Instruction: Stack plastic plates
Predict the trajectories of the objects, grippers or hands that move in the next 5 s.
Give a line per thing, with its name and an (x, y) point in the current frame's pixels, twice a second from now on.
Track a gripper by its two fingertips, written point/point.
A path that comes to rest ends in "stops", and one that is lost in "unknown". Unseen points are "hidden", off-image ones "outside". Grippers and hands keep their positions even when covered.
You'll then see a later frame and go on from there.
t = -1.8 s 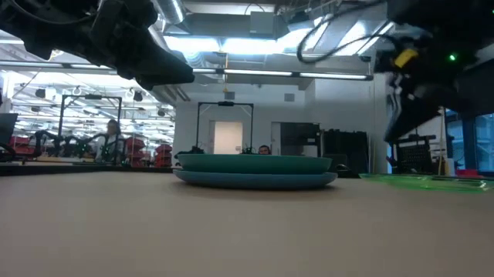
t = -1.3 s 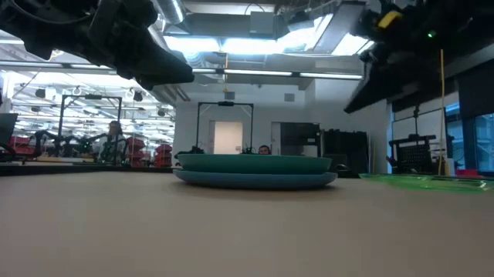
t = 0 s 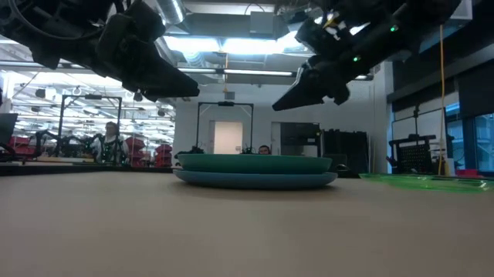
translucent green plastic plate: (440, 184) (440, 184) (440, 184) (440, 184) (440, 184) (440, 184) (440, 184) (440, 184) (405, 176) (334, 147) (277, 134)
robot's left gripper: (199, 93)/(197, 88) (199, 92)/(197, 87) (199, 92)/(196, 86) (199, 92)/(197, 86) (200, 88)/(198, 82) (203, 73)/(201, 66) stops
robot's right gripper: (275, 103)/(275, 103) (268, 115)/(268, 115) (268, 115)/(268, 115) (271, 120)/(271, 120) (271, 119)/(271, 119) (270, 125)/(270, 125) (376, 150)/(375, 147) (426, 189)/(424, 181) (415, 177)/(415, 177) (351, 122)/(351, 122) (274, 115)/(274, 115)

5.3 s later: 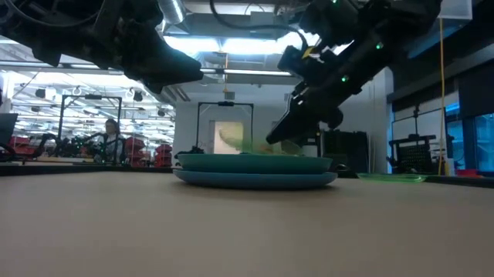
translucent green plastic plate: (261, 145) (259, 156) (259, 156) (259, 156) (259, 156) (259, 156) (259, 156) hidden hidden hidden hidden
translucent green plastic plate: (392, 178) (392, 178) (392, 178) (392, 178) (379, 172) (333, 149) (293, 134) (271, 147) (259, 155) hidden hidden
robot's left gripper: (203, 75)/(201, 68) (203, 76)/(200, 69) (204, 83)/(203, 76) (207, 105)/(206, 100) (207, 105)/(206, 99) (207, 105)/(207, 99) (207, 104)/(207, 99) (212, 100)/(212, 96) (218, 111)/(220, 110) (204, 132)/(209, 130) (217, 164)/(222, 162)
robot's right gripper: (268, 135)/(269, 134) (323, 108)/(322, 104) (359, 145)/(363, 140) (374, 179)/(379, 174) (376, 178)/(376, 178) (332, 139)/(332, 139) (292, 101)/(292, 101) (278, 129)/(277, 128) (281, 117)/(277, 116) (294, 108)/(293, 104) (298, 120)/(298, 116)

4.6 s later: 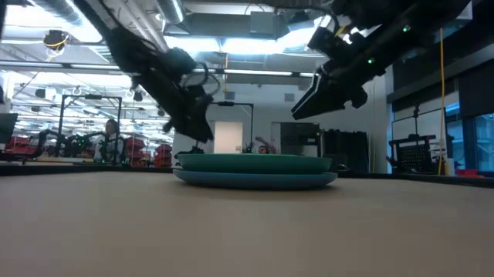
translucent green plastic plate: hidden hidden hidden hidden hidden (252, 129) (254, 147) (255, 156) (255, 156) hidden hidden
robot's left gripper: (207, 140)/(212, 138) (219, 167)/(224, 165) (220, 177)/(225, 175) (226, 175)/(226, 175) (229, 136)/(229, 136) (248, 113)/(248, 113) (241, 135)/(242, 135) (246, 132)/(247, 129) (250, 156)/(254, 156) (256, 142)/(258, 142) (238, 85)/(239, 82)
robot's right gripper: (295, 112)/(295, 108) (299, 122)/(299, 118) (299, 123)/(300, 119) (297, 121)/(298, 116) (300, 122)/(301, 116) (334, 109)/(335, 104) (336, 110)/(336, 106) (335, 120)/(334, 118) (326, 112)/(325, 112) (326, 112)/(325, 111) (325, 108)/(322, 108)

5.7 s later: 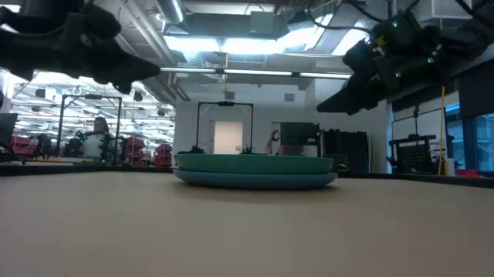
robot's left gripper: (162, 71)/(162, 71) (142, 73)/(142, 73) (136, 74)/(136, 74) (130, 71)/(129, 71) stops
robot's right gripper: (319, 104)/(318, 105) (341, 110)/(341, 110) (361, 99)/(361, 99) (365, 96)/(365, 96) (367, 98)/(367, 98) (380, 82)/(380, 82) (386, 76)/(386, 76) stops

